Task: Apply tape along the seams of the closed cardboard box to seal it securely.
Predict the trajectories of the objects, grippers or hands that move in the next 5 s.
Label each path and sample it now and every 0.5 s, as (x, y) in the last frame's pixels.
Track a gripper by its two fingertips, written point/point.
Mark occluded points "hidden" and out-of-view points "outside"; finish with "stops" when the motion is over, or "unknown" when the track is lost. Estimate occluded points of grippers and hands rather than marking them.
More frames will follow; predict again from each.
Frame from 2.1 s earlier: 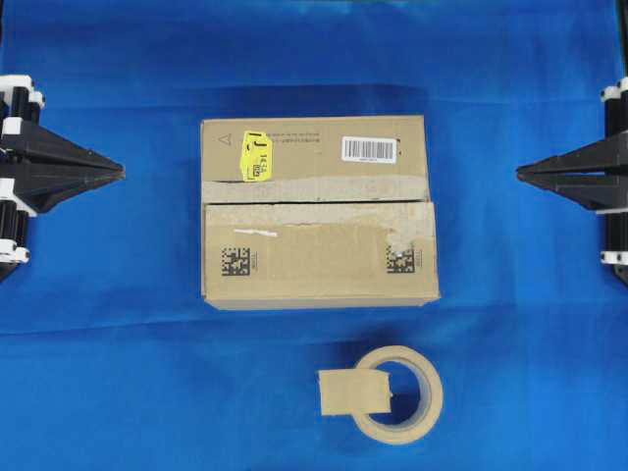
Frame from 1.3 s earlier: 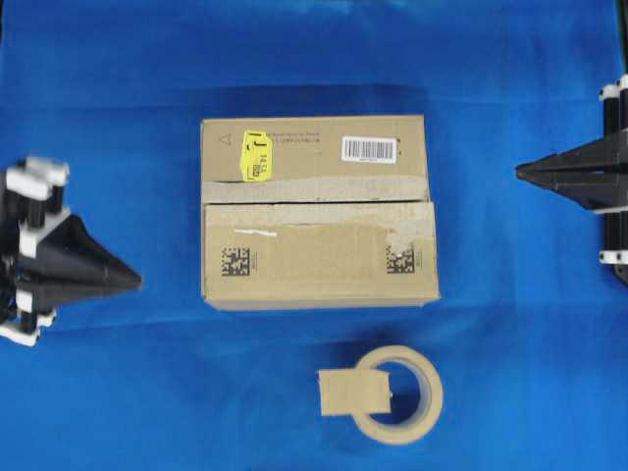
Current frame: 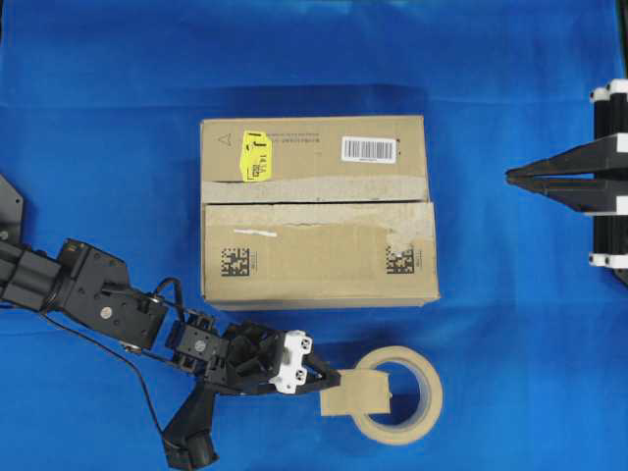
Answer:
tan strip of tape: (355, 392) (355, 392) (351, 394) (367, 334) (353, 239) (339, 212) (330, 209) (329, 205) stops
left gripper: (341, 376)/(339, 383) (333, 378)/(332, 384) (343, 382)/(342, 389) (354, 321)/(353, 327) (342, 228)/(341, 232) (325, 201)/(324, 206) (310, 197)/(309, 203) (307, 192)/(306, 198) (306, 192)/(305, 198) (303, 193)/(302, 199) (301, 193)/(299, 200)
right gripper: (506, 174)/(506, 180) (505, 175)/(505, 180) (505, 176)/(505, 181) (502, 179)/(502, 184) (495, 182)/(495, 187) (489, 184)/(489, 190) (481, 187)/(481, 193) (449, 188)/(449, 198) (369, 163)/(367, 213) (343, 175)/(342, 218) (321, 186)/(320, 222)

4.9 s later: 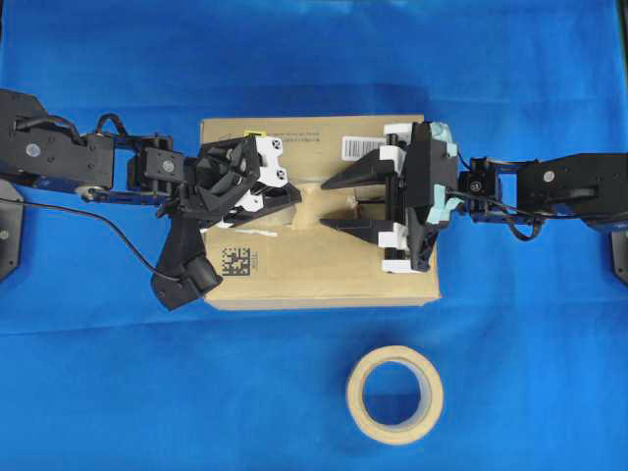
tan strip of tape: (325, 205) (322, 206) (316, 205) stops
left gripper: (301, 193)/(300, 200) (295, 193)/(293, 201) (315, 185)/(283, 205) (314, 183)/(278, 204) (315, 182)/(276, 203) (313, 182)/(275, 203) (307, 176)/(275, 202) (299, 165)/(285, 199) (306, 191)/(306, 196) (319, 201)/(318, 206) (309, 196)/(308, 201)
right gripper: (321, 186)/(320, 222) (321, 186)/(320, 222) (322, 195)/(321, 203) (324, 195)/(323, 202) (326, 194)/(325, 201) (327, 194)/(326, 201) (328, 194)/(327, 201) (328, 189)/(328, 195) (322, 170)/(322, 175) (303, 177)/(303, 182) (310, 184)/(310, 189)

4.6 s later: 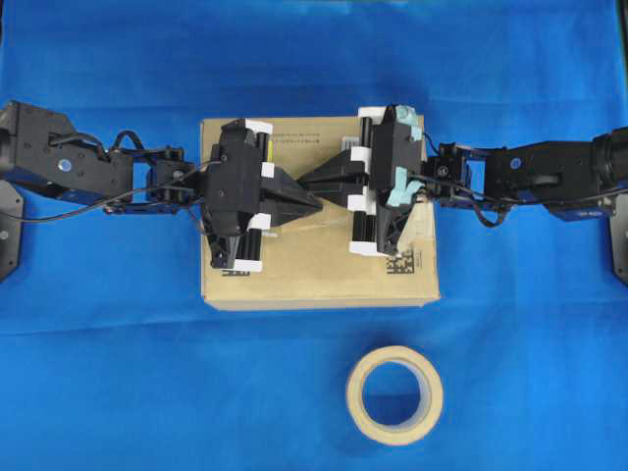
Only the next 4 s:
left gripper: (323, 204)/(322, 209) (303, 193)/(303, 198) (303, 194)/(303, 199) (311, 201)/(311, 206) (318, 211)/(318, 216) (308, 219)/(308, 224) (286, 228)/(286, 233) (235, 218)/(235, 223) (184, 208)/(183, 213)
right gripper: (297, 180)/(297, 184) (315, 186)/(315, 191) (323, 189)/(323, 194) (323, 190)/(323, 195) (301, 193)/(301, 198) (303, 203)/(303, 208) (334, 221)/(334, 226) (405, 216)/(405, 222) (476, 211)/(476, 217)

